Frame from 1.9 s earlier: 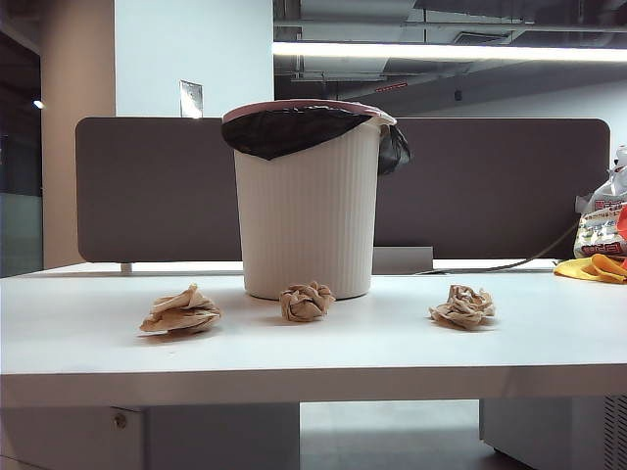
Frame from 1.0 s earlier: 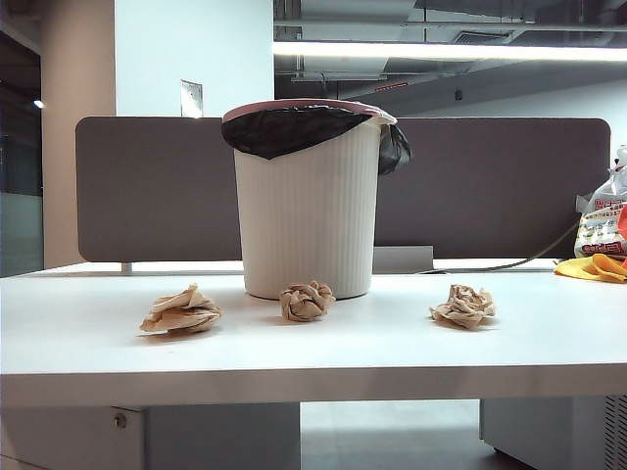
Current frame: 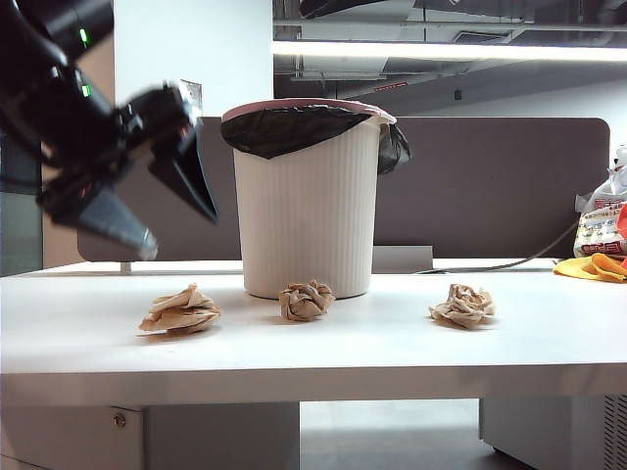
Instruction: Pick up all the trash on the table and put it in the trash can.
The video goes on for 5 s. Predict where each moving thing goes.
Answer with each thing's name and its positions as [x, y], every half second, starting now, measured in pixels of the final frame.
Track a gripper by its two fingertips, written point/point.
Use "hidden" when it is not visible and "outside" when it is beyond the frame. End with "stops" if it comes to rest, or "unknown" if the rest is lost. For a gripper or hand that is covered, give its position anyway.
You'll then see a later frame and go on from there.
flattened crumpled brown paper: [181, 311] [181, 312] [230, 237] [253, 51] [274, 59] [286, 106] stops
robot's left gripper: [153, 246]/[215, 219] [141, 323]/[209, 310] [214, 247]/[217, 245] outside [271, 79]/[274, 77] [254, 68]/[302, 39] outside [259, 56]/[316, 13] [250, 229]/[316, 214] [270, 292]/[335, 281] [276, 308]/[340, 296]
robot's right gripper: [311, 4]/[314, 7] [310, 4]/[313, 7] outside outside outside outside outside outside outside outside outside

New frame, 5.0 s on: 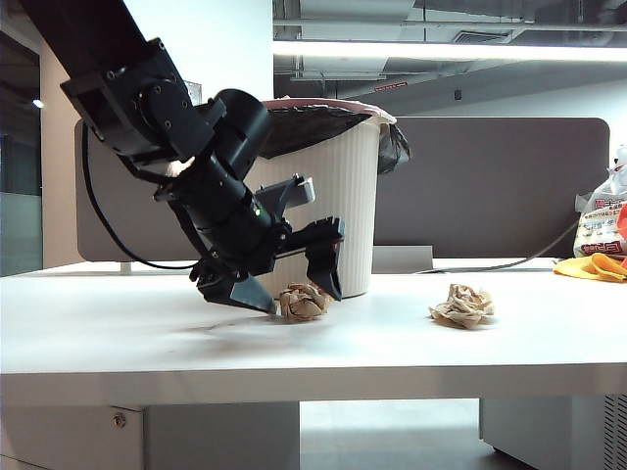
tight brown paper ball: [307, 302] [323, 271] [349, 126] [314, 68] [300, 67] [308, 106] [308, 106] [308, 106] hidden hidden [308, 106]
loosely crumpled brown paper: [463, 307] [463, 307] [463, 307] [463, 307] [463, 307] [463, 307] [463, 307] [464, 307] [464, 307] [464, 304] [461, 242]
robot's left gripper: [275, 310]/[340, 297] [313, 308]/[319, 307] [352, 72]/[355, 69] outside [286, 88]/[320, 75] [274, 50]/[324, 28] outside [424, 134]/[502, 102] [433, 280]/[515, 280] [438, 315]/[503, 320] [466, 225]/[471, 225]

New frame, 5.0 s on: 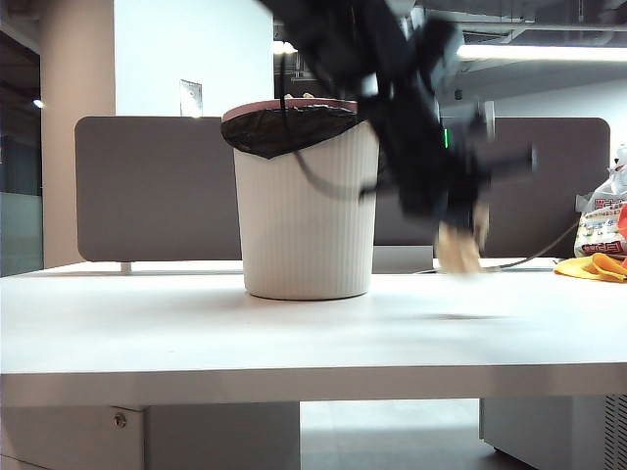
loosely crumpled brown paper: [461, 242] hidden [298, 19] [310, 58] [325, 72] [331, 21] [292, 46] [282, 57] [282, 69] [286, 77] [294, 80]
robot's left gripper: [466, 232]/[471, 232] outside [291, 14]/[295, 12] [275, 64]/[322, 46] [271, 82]/[319, 63] [274, 36]/outside [243, 38]/[285, 3] [259, 24]/outside [256, 57]/[295, 29] [267, 21]/[286, 5] [258, 22]/outside

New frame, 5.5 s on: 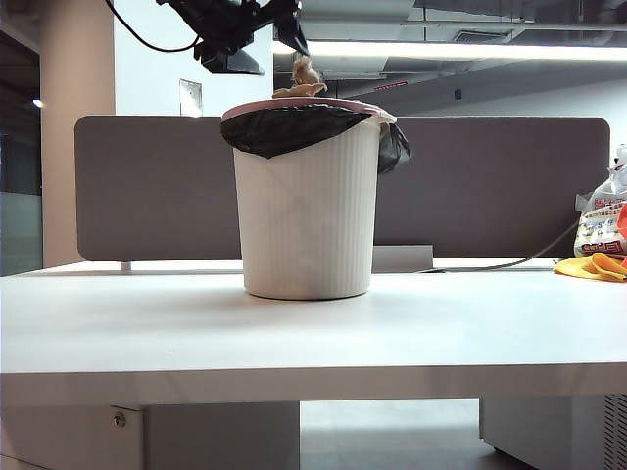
loosely crumpled brown paper: [302, 82] [304, 68] [320, 11] [293, 9] [289, 4] [319, 7] [351, 21] [351, 34] [347, 79] [332, 83] [308, 29]
robot's left gripper: [264, 67]/[309, 48] [266, 38]/[311, 11] outside outside outside outside outside outside outside outside outside
robot's right gripper: outside outside outside outside outside outside [363, 10]/[366, 12] [360, 39]/[363, 40] [342, 64]/[351, 68] [315, 81]/[350, 69] [296, 7]/[338, 9]

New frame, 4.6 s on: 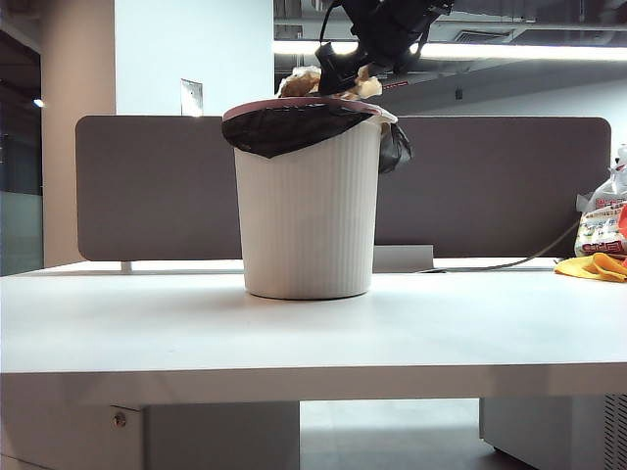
loosely crumpled brown paper: [328, 84] [304, 22] [295, 27] [290, 15] [278, 4] [268, 20] [285, 66] [306, 87] [311, 90] stops
robot's left gripper: outside outside [252, 9]/outside [275, 20]/outside [288, 18]/outside outside [283, 80]/[321, 35] [274, 42]/[314, 17] outside outside outside
robot's right gripper: [319, 82]/[360, 67] [295, 6]/[337, 12] [290, 10]/[328, 15] outside outside outside outside outside outside outside outside

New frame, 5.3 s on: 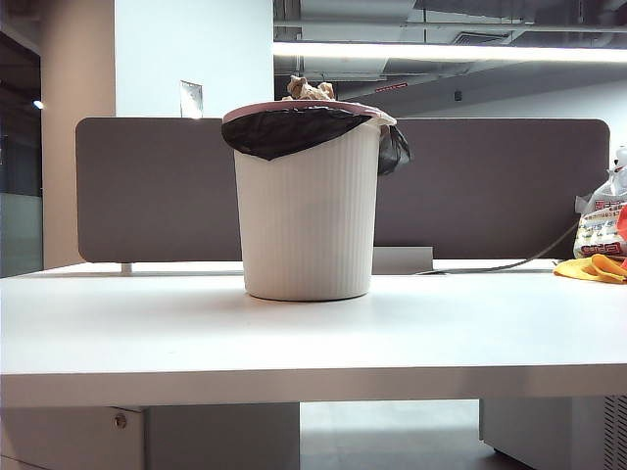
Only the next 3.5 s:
robot's right gripper: outside [584, 3]/[587, 6] [583, 145]/[587, 146] [585, 238]/[588, 240] [608, 290]/[612, 291] outside outside outside

